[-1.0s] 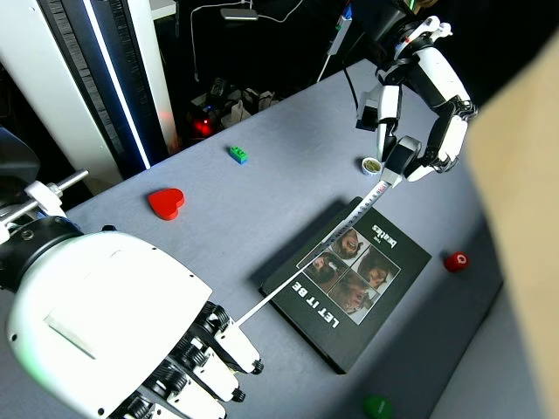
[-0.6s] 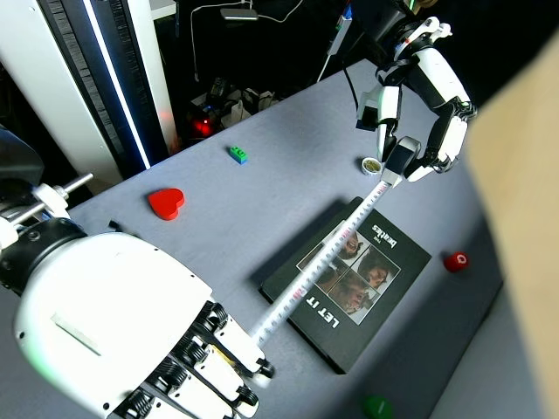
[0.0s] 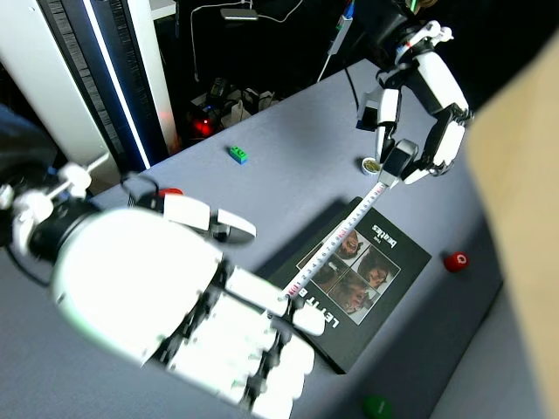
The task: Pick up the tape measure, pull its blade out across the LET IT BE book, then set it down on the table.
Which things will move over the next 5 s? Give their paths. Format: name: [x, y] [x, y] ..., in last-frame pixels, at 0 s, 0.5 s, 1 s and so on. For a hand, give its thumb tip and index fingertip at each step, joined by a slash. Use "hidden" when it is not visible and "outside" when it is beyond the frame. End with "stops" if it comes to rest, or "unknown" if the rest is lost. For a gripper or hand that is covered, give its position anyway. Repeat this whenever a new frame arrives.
grey tape measure: [397, 163] [397, 168] [398, 173] [399, 176] [401, 178] [406, 179] [415, 180] [417, 181] [416, 183] [406, 182] [407, 172]
left robot hand: [255, 233]/[323, 327] [248, 206]/[320, 293] [240, 179]/[318, 260] [236, 168]/[316, 246] [238, 176]/[319, 255] [241, 176]/[322, 254] [241, 176]/[322, 253] [242, 172]/[323, 249] [241, 171]/[322, 248] stops
right robot hand: [379, 162]/[404, 180] [380, 167]/[403, 185] [382, 172]/[402, 190] [383, 175]/[403, 193] [385, 177]/[405, 194] [390, 177]/[409, 196] [399, 178]/[417, 196] [400, 179]/[417, 198] [400, 181]/[417, 199] [392, 180]/[408, 199] [391, 168]/[409, 189]

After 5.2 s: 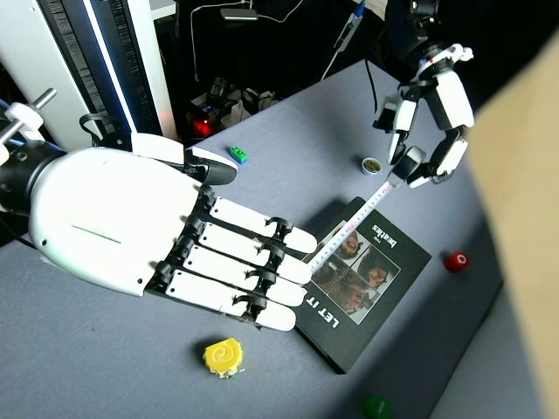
grey tape measure: [405, 167] [378, 157] [363, 154] [356, 158] [349, 161] [345, 162] [333, 166] [325, 176] stops
left robot hand: [237, 171]/[317, 245] [237, 170]/[316, 243] [236, 171]/[315, 244] [236, 171]/[315, 244] [235, 171]/[315, 244] [236, 170]/[315, 243] [234, 172]/[312, 244] [234, 170]/[312, 243] [225, 189]/[287, 240] [215, 207]/[261, 238] [210, 218]/[246, 237]
right robot hand: [390, 163]/[409, 183] [363, 154]/[378, 175] [348, 152]/[363, 172] [342, 155]/[358, 175] [335, 158]/[349, 178] [330, 159]/[345, 179] [321, 163]/[336, 182] [329, 161]/[344, 189] [338, 165]/[355, 188] [347, 169]/[365, 187] [352, 171]/[371, 186]

